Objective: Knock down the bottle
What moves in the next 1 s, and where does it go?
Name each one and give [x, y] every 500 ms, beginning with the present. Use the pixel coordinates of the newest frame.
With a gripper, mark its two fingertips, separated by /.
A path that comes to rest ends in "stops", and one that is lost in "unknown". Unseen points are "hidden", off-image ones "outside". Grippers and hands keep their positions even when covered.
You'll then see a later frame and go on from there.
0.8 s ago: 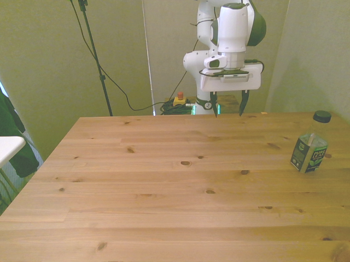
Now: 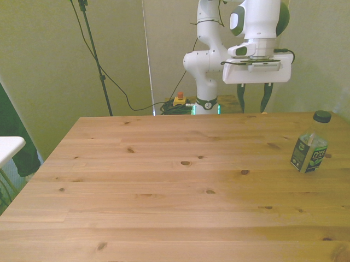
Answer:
white robot gripper with black fingers: [243, 114]/[261, 113] [275, 121]/[284, 121] [307, 124]/[308, 124]

